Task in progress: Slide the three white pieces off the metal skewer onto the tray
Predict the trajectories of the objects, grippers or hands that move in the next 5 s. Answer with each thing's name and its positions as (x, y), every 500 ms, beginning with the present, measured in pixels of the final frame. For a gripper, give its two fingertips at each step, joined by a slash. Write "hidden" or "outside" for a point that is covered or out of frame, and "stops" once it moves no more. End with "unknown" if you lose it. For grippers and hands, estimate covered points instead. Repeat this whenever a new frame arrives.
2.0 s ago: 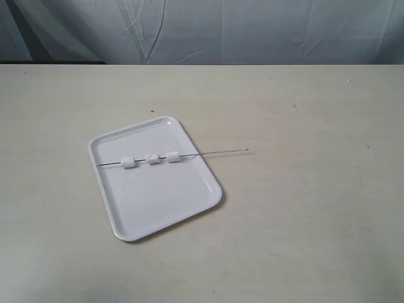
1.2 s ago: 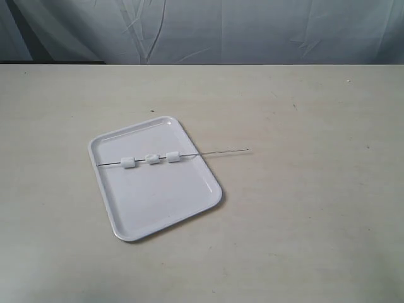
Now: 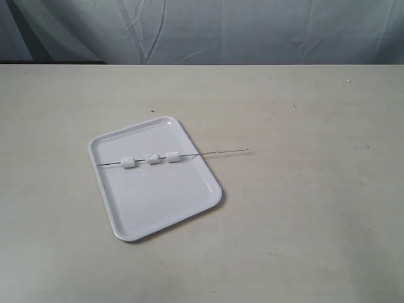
robot's left gripper: outside outside outside outside outside (78, 150)/(91, 149) (85, 167)/(99, 162) (96, 168)/(108, 162) (96, 168)/(108, 164) (97, 167)/(109, 163) (92, 166)/(104, 157)
robot's right gripper: outside outside outside outside (339, 117)/(339, 117) (270, 114)/(270, 114) (225, 130)/(225, 130) (223, 111)/(224, 110) (278, 74)/(278, 74) (338, 123)/(338, 123) (274, 145)/(277, 136)

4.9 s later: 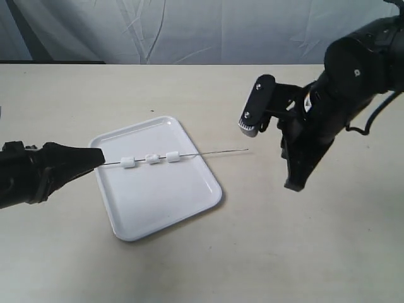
metal skewer: (172, 157) (172, 157) (172, 156) (172, 154) (173, 153) (173, 153) (176, 151) (177, 142) (168, 121) (176, 139) (186, 155)
white marshmallow piece: (128, 162) (128, 162) (127, 159) (128, 157) (129, 156) (129, 155) (131, 149) (131, 133) (119, 100) (122, 111) (129, 124)
white marshmallow piece: (153, 159) (153, 159) (152, 157) (153, 155) (153, 154) (154, 154) (155, 150) (154, 137) (143, 110) (147, 123) (155, 138)
white marshmallow piece: (173, 157) (173, 156) (173, 156) (173, 154) (174, 153) (174, 153) (174, 151) (173, 141) (163, 118) (167, 134) (176, 150)
robot's left gripper: (93, 163)/(105, 156) (90, 173)/(106, 159) (98, 166)/(113, 153) (100, 163)/(115, 151) (101, 163)/(116, 151) (104, 163)/(118, 151) (105, 162)/(119, 151) (106, 160)/(120, 148) (105, 153)/(114, 133) (101, 127)/(99, 98) (118, 130)/(121, 103)
robot's right gripper: (287, 158)/(288, 157) (253, 142)/(256, 130) (234, 153)/(237, 139) (230, 146)/(232, 132) (224, 149)/(227, 135) (226, 165)/(228, 153) (228, 162)/(230, 149) (228, 158)/(229, 157) (219, 142)/(219, 141) (231, 177)/(231, 177) (238, 192)/(238, 192)

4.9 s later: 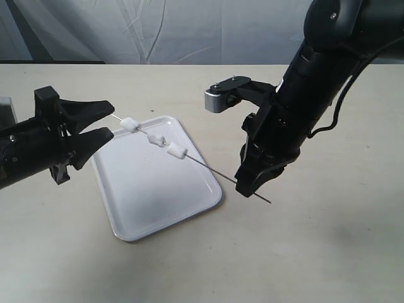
metal skewer: (187, 156) (181, 152) (179, 151) (177, 151) (176, 150) (177, 153) (180, 156) (181, 151) (182, 146) (182, 141) (180, 138)
white marshmallow piece: (130, 125) (124, 118) (123, 118) (123, 118) (119, 116) (108, 116) (107, 146) (126, 159) (145, 172) stops
white marshmallow piece: (156, 140) (149, 133) (148, 132) (146, 132) (145, 131) (146, 133) (149, 138) (150, 133) (152, 128) (157, 125) (156, 123)
white marshmallow piece: (177, 151) (170, 146) (169, 145) (168, 145) (167, 145) (168, 147) (170, 151) (171, 146) (172, 141) (173, 135) (171, 131)
robot's left gripper: (112, 131)/(113, 104) (120, 131)/(126, 105) (122, 120)/(127, 101) (123, 117)/(126, 107) (123, 116)/(126, 108) (102, 104)/(104, 96) (115, 151)/(120, 146) (127, 174)/(138, 164) (153, 145)/(159, 132) (129, 159)/(134, 144) (143, 143)/(149, 124)
robot's right gripper: (240, 193)/(240, 193) (232, 192)/(232, 191) (230, 191)/(230, 191) (229, 191)/(230, 191) (229, 191)/(230, 191) (231, 195)/(231, 194) (235, 197)/(235, 197) (234, 194)/(234, 193) (231, 187)/(232, 186) (229, 181)/(229, 181) (227, 181)/(227, 180)

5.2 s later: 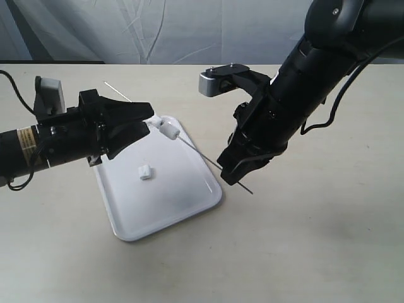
metal skewer: (179, 137) (179, 135) (178, 135) (177, 133) (178, 134) (178, 145) (178, 143) (175, 128) (172, 113) (163, 111) (157, 113)
white marshmallow piece: (155, 122) (160, 121) (160, 121) (157, 117) (145, 108) (113, 107) (105, 131) (111, 153) (117, 175) (118, 179) (118, 179)
white marshmallow piece: (170, 131) (173, 131) (173, 131) (172, 128) (172, 129) (172, 140) (172, 137) (170, 123) (168, 108) (160, 107) (155, 110)
robot's left gripper: (151, 127)/(156, 107) (160, 127)/(167, 108) (161, 124)/(165, 112) (159, 118)/(162, 110) (151, 105)/(153, 97) (97, 91)/(99, 84) (119, 152)/(125, 149) (127, 175)/(141, 169) (148, 136)/(158, 125) (154, 119)/(161, 100) (154, 115)/(160, 96)
robot's right gripper: (224, 180)/(225, 180) (224, 180)/(224, 180) (223, 180)/(224, 180) (220, 180)/(221, 179) (220, 182)/(221, 182) (226, 192)/(227, 192) (223, 188)/(224, 188) (220, 185)/(221, 184) (210, 163)/(211, 162) (198, 159)/(199, 159) (193, 164)/(193, 164)

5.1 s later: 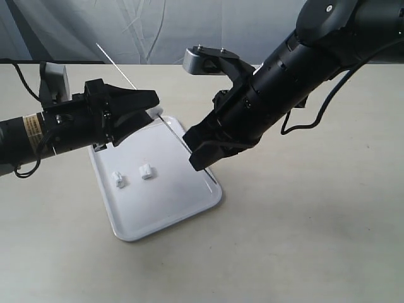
metal skewer: (157, 114) (156, 113) (155, 114) (154, 123) (158, 145) (171, 154) (173, 163) (170, 177) (172, 185) stops
white marshmallow piece: (154, 110) (154, 111) (150, 108) (125, 97) (82, 82) (106, 125) (131, 165) (131, 177) stops
robot's left gripper: (155, 115)/(161, 96) (161, 110)/(164, 100) (161, 108)/(163, 101) (131, 93)/(132, 86) (83, 79)/(84, 72) (112, 122)/(116, 117) (123, 161)/(137, 157) (111, 143)/(126, 141) (92, 119)/(103, 123) (22, 119)/(23, 119) outside
robot's right gripper: (192, 164)/(193, 164) (192, 165)/(193, 165) (192, 166)/(193, 165) (195, 175)/(196, 175) (203, 189)/(204, 189) (206, 176)/(206, 176) (203, 202)/(204, 202) (194, 213)/(196, 213) (184, 205)/(197, 201) (173, 179)/(186, 173) (152, 229)/(165, 213)

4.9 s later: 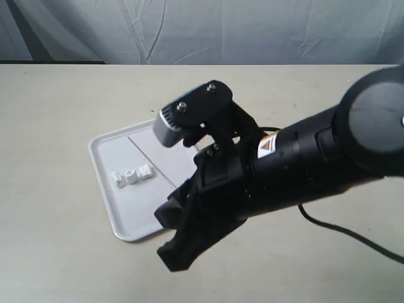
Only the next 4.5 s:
robot's right gripper: (155, 221)/(168, 206) (149, 229)/(162, 213) (176, 168)/(189, 155) (321, 65)/(338, 61) outside outside outside outside outside outside

